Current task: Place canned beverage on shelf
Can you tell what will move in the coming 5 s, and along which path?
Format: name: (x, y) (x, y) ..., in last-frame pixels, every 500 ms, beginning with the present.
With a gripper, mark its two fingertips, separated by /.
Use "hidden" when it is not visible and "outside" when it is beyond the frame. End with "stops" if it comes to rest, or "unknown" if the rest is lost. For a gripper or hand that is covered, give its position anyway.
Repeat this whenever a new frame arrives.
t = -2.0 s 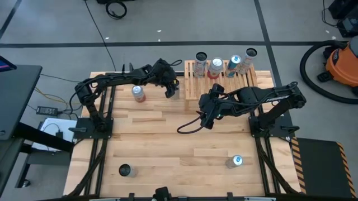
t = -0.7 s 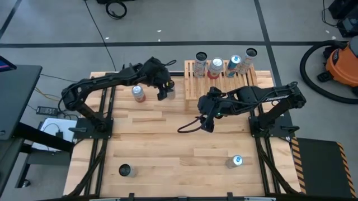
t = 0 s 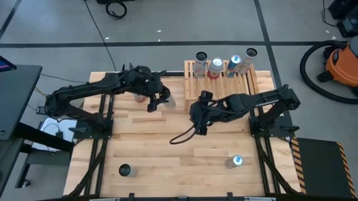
silver can with black top: (168, 100) (168, 110) (169, 117) (169, 120) stops
robot's left gripper: (169, 91)/(169, 102) (170, 100)/(168, 111) (171, 110)/(168, 121) (172, 112)/(169, 124) (174, 111)/(170, 123) (175, 110)/(171, 123) (175, 110)/(171, 123) (176, 108)/(171, 122) (175, 108)/(171, 122) (175, 108)/(172, 121) (178, 102)/(175, 116)
robot's right gripper: (190, 119)/(193, 105) (179, 118)/(182, 104) (172, 125)/(173, 111) (171, 130)/(170, 115) (170, 128)/(169, 115) (170, 126)/(170, 115) stops

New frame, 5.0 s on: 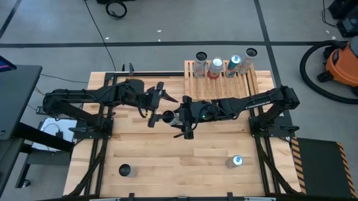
silver can with black top: (172, 118) (181, 112) (190, 106) (209, 93) (231, 81) (243, 83) (249, 83) (253, 82) stops
robot's left gripper: (178, 102)/(175, 116) (177, 100)/(175, 114) (178, 100)/(175, 114) (177, 105)/(175, 119) (177, 109)/(173, 123) stops
robot's right gripper: (171, 125)/(171, 114) (173, 126)/(173, 115) (185, 117)/(187, 106) (208, 96)/(212, 85) (228, 82)/(234, 72) (239, 85)/(245, 77) (246, 85)/(252, 76) (251, 82)/(258, 74) (247, 84)/(255, 76) (248, 83)/(255, 76) (250, 82)/(258, 75)

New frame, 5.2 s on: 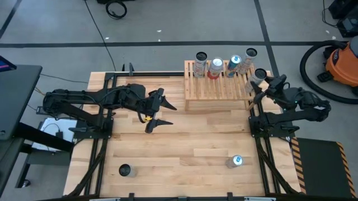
robot's right gripper: (251, 81)/(260, 75) (251, 82)/(260, 74) (251, 81)/(260, 74) (255, 76)/(265, 69) (267, 67)/(275, 60) (275, 63)/(284, 53) (267, 75)/(273, 65) (259, 81)/(266, 72) (259, 81)/(266, 72) (259, 78)/(267, 71) (254, 81)/(262, 73)

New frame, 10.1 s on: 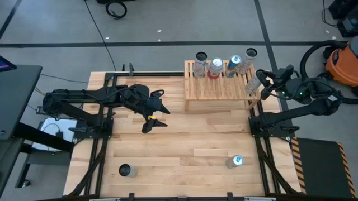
robot's right gripper: (257, 76)/(262, 72) (253, 75)/(257, 70) (256, 68)/(260, 64) (255, 69)/(260, 64) (245, 74)/(256, 62) (253, 68)/(264, 58) (261, 67)/(270, 57) (258, 68)/(269, 58) (260, 73)/(272, 64) (254, 74)/(268, 69) (254, 71)/(269, 70)

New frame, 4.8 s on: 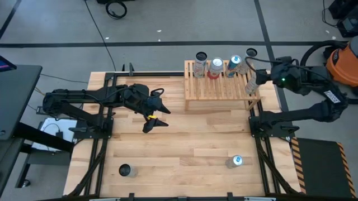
silver can with black top: (256, 82) (256, 82) (256, 82) (256, 82) (256, 82) (256, 81) (253, 79) (248, 82) (251, 80) (253, 77) (252, 76)
robot's right gripper: (256, 71)/(271, 69) (250, 72)/(266, 71) (254, 71)/(269, 70) (251, 77)/(267, 76) (251, 78)/(265, 76) (253, 79)/(263, 75) (250, 75)/(260, 69) (246, 80)/(254, 73) (246, 81)/(252, 72) (249, 77)/(254, 68) (247, 77)/(253, 69)

